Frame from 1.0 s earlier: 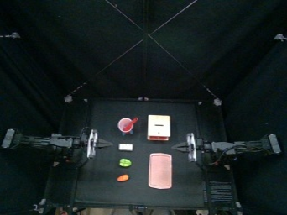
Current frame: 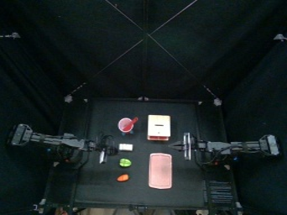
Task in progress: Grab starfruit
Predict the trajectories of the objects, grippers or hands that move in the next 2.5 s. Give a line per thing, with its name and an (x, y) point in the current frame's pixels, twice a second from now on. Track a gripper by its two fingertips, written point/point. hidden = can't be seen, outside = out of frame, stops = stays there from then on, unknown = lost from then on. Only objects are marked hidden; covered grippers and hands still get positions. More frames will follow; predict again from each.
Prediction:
robot's left gripper: (120, 153)/(120, 154) (123, 157)/(122, 167) (125, 159)/(125, 169) stops

